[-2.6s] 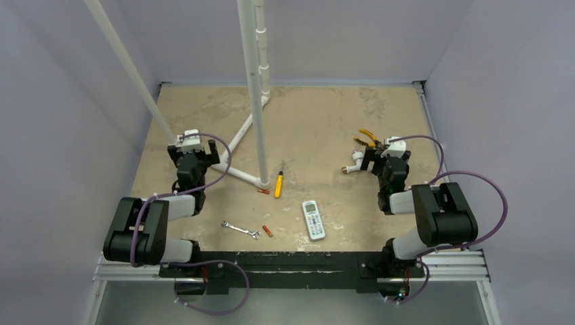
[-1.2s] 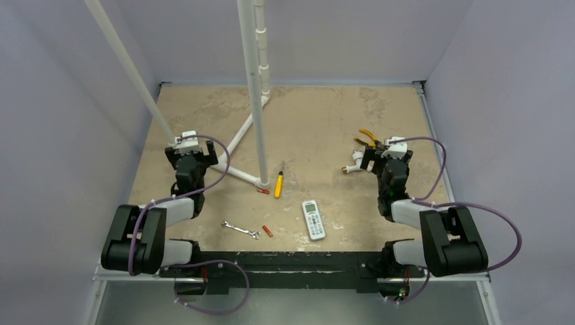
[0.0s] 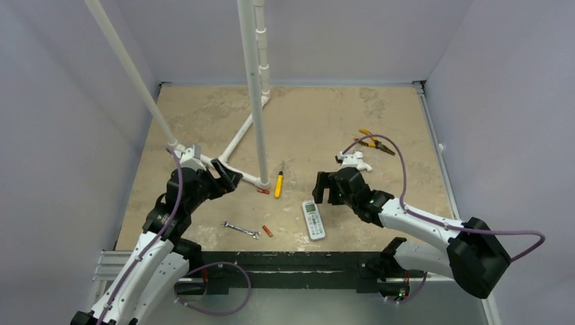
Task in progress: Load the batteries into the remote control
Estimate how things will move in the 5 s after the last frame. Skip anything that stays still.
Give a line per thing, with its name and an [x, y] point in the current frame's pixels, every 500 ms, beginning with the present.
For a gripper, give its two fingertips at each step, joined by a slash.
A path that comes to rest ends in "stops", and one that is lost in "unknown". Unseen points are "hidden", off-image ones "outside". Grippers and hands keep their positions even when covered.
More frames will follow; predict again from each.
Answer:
white PVC pipe frame: [218, 97] [218, 97] [218, 97] [218, 97] [213, 96] [191, 90] [178, 86] [178, 86] [178, 86] [178, 86] [189, 86]
robot's left gripper: [223, 180]/[240, 174] [244, 201]/[257, 200] [283, 197]/[283, 198] [302, 168]/[302, 168] [289, 157]/[289, 158] [243, 149]/[243, 149] [214, 148]/[214, 147] [247, 68]/[270, 66] [235, 27]/[259, 25] [252, 22]/[258, 23] [273, 26]/[279, 28]
robot's right gripper: [313, 192]/[337, 190] [310, 208]/[330, 206] [312, 208]/[329, 207] [313, 208]/[330, 206] [312, 207]/[329, 205] [309, 205]/[326, 203] [306, 204]/[323, 201] stops

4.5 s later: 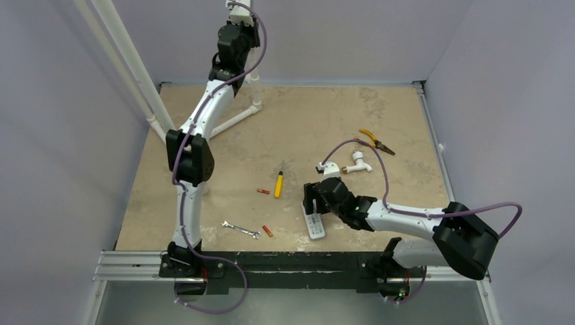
white PVC pipe frame: [178, 86] [190, 86] [250, 79] [244, 81] [220, 79] [207, 77] [233, 80] [275, 88] [265, 90] stops
robot's left gripper: [252, 22]/[259, 23] [276, 26]/[282, 28] [344, 59]/[347, 64] [342, 74]/[343, 79] [314, 70]/[315, 75] [299, 64]/[300, 68] [330, 71]/[330, 76] [362, 105]/[360, 110] [348, 104]/[343, 113] [328, 96]/[325, 108] [283, 123]/[295, 143]
robot's right gripper: [304, 202]/[323, 197] [305, 202]/[323, 197] [305, 201]/[323, 196] [305, 201]/[324, 197] [305, 201]/[323, 196] [305, 202]/[323, 196] [305, 199]/[324, 194] [305, 198]/[324, 192] [309, 188]/[332, 181] [311, 174]/[338, 165] [308, 151]/[334, 142]

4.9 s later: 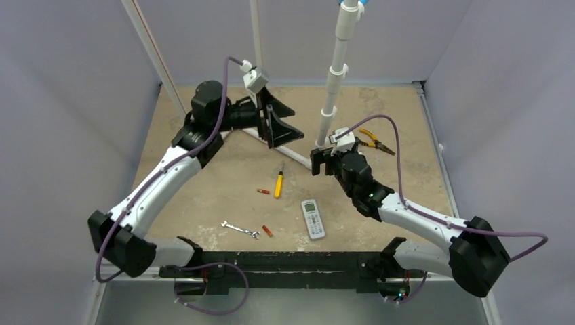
white PVC pipe frame: [264, 92] [264, 92] [264, 92] [271, 88] [279, 85] [286, 83] [291, 83] stops
robot's left gripper: [295, 112]/[304, 132] [212, 134]/[241, 143] [170, 110]/[204, 106] [151, 86]/[181, 79] [187, 64]/[194, 63] [209, 56]/[216, 57] [203, 72]/[225, 69] [191, 94]/[216, 89] [217, 163]/[239, 160] [233, 181]/[250, 177] [239, 175]/[254, 173]
robot's right gripper: [311, 154]/[337, 146] [313, 142]/[331, 136] [311, 141]/[329, 134] [316, 132]/[326, 129] [322, 123]/[329, 121] [338, 119]/[345, 118] [344, 118]/[359, 117] [348, 129]/[370, 128] [312, 190]/[332, 184] [312, 218]/[329, 215] [308, 222]/[322, 219]

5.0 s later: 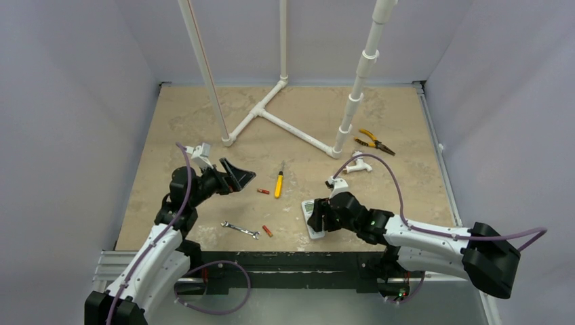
white remote control: [314, 220] [306, 221] [300, 223] [298, 208] [289, 189] [284, 187] [281, 185] [282, 183] [285, 184] stops
robot's left gripper: [239, 176]/[254, 173] [242, 174]/[256, 172] [245, 176]/[259, 172] [254, 167]/[265, 159] [265, 178]/[276, 169] [267, 181]/[279, 171] [273, 180]/[280, 175] [277, 176]/[284, 172] [279, 177]/[284, 175] [284, 170]/[285, 171] [284, 169]/[282, 173]
robot's right gripper: [308, 222]/[322, 219] [302, 225]/[310, 222] [296, 224]/[303, 222] [300, 212]/[305, 207] [285, 190]/[290, 185] [280, 190]/[285, 185] [279, 189]/[283, 184] [273, 195]/[286, 180] [279, 187]/[295, 170] [305, 161]/[326, 150] [298, 184]/[309, 170]

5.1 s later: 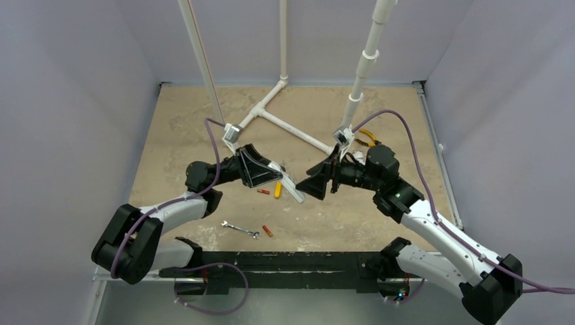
white remote control: [287, 182] [287, 179] [287, 176] [288, 174] [289, 166] [290, 160] [286, 163] stops
robot's left gripper: [284, 169]/[282, 173] [284, 165]/[283, 170] [285, 164]/[285, 168] [287, 162]/[287, 166] [273, 147]/[281, 150] [248, 139]/[264, 132] [265, 156]/[279, 146] [277, 156]/[284, 152] [279, 157]/[284, 154] [280, 162]/[286, 159] [276, 160]/[284, 156]
robot's right gripper: [296, 185]/[306, 171] [292, 190]/[300, 178] [291, 192]/[296, 182] [291, 191]/[293, 184] [293, 180]/[298, 172] [291, 175]/[300, 165] [286, 180]/[295, 169] stops

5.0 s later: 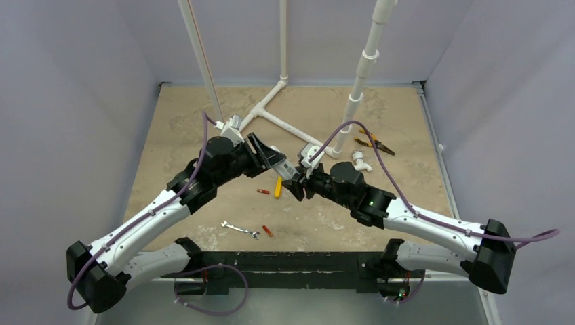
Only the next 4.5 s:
white remote control: [283, 166] [282, 166] [283, 168] [278, 185] [279, 195] [286, 198] [291, 201] stops
robot's left gripper: [276, 160]/[284, 156] [278, 158]/[282, 156] [280, 159]/[284, 157] [274, 173]/[278, 172] [275, 184]/[278, 184] [283, 188]/[286, 189] [290, 191]/[292, 191] stops
robot's right gripper: [283, 181]/[292, 169] [283, 181]/[292, 170] [280, 185]/[299, 161] [290, 185]/[305, 157] [298, 191]/[304, 170] [298, 206]/[297, 190] [298, 212]/[295, 198] [303, 218]/[299, 206] stops

